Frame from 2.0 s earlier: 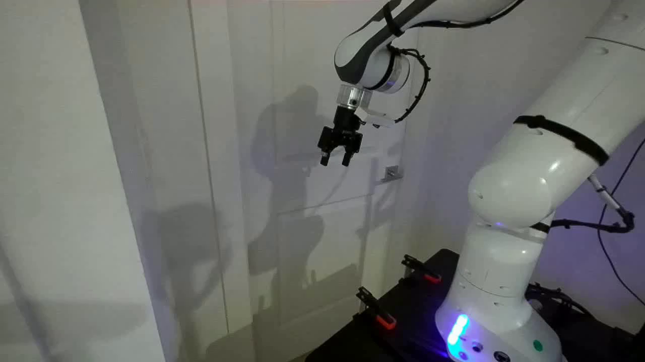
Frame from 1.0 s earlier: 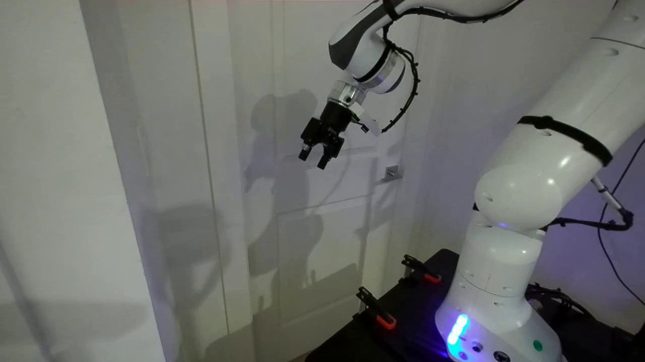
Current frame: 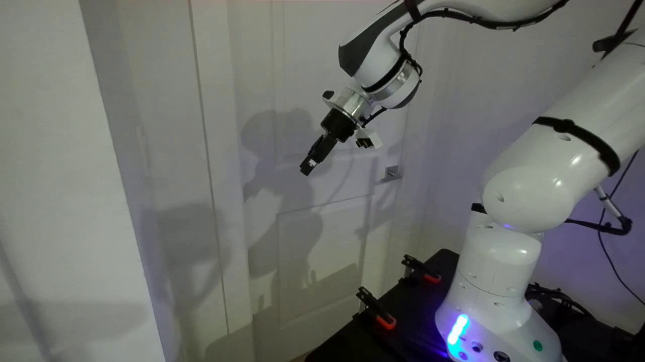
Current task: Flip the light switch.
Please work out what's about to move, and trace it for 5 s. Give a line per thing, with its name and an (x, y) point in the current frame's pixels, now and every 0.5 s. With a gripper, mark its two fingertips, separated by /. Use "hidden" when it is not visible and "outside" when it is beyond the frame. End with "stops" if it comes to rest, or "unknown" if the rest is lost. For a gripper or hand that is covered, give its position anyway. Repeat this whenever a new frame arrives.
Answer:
gripper: (303, 169)/(304, 174) (273, 160)/(271, 166) (247, 155)/(245, 159) (232, 161)/(232, 161) (223, 148)/(223, 148) (211, 146)/(211, 146) (195, 150)/(194, 150) (177, 151)/(177, 151) (170, 148)/(170, 148) (169, 149)/(169, 149) (169, 155)/(169, 155)

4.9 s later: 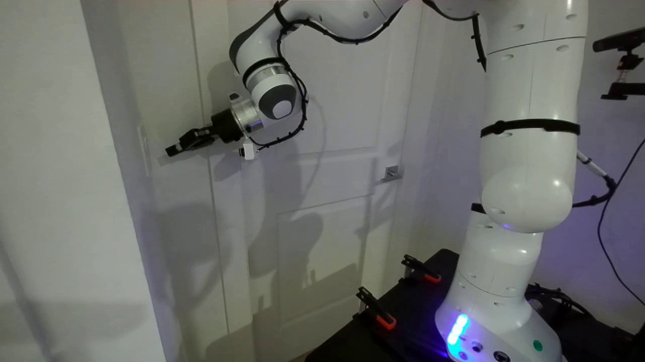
gripper: (170, 154)/(169, 154) (155, 155)/(155, 155) (152, 154)/(152, 154) (154, 157)/(154, 157) (152, 153)/(152, 153) (152, 147)/(152, 147) (153, 147)/(153, 147) (152, 144)/(152, 144) (150, 142)/(150, 142) (157, 150)/(157, 150) (186, 162)/(185, 161)

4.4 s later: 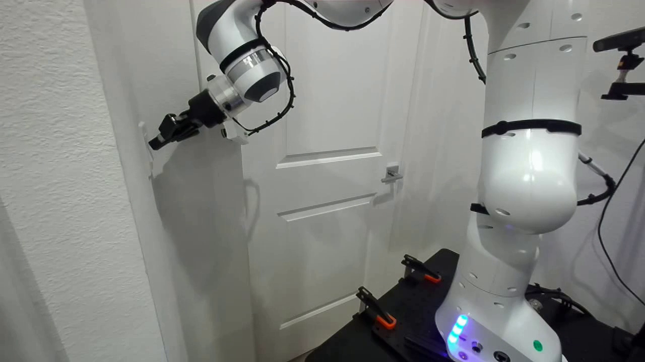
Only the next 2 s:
gripper: (154, 147)/(154, 146) (179, 162)/(179, 162) (220, 158)/(220, 158) (279, 149)/(279, 148) (307, 152)/(302, 149)

